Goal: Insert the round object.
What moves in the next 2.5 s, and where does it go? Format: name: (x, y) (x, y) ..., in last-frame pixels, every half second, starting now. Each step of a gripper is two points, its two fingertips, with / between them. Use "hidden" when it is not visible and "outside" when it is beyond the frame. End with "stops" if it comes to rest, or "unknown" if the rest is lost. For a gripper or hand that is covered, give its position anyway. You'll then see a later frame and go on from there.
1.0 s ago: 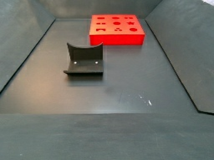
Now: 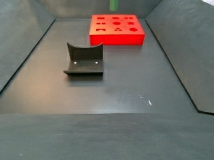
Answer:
green cylinder peg: (114, 4) (116, 8) (118, 10) (117, 12) (118, 15) (118, 18)
robot gripper: outside (112, 3)/(121, 3) (114, 6)/(123, 6) (113, 8)/(122, 9) (114, 12)/(122, 13) (114, 16)/(122, 16)

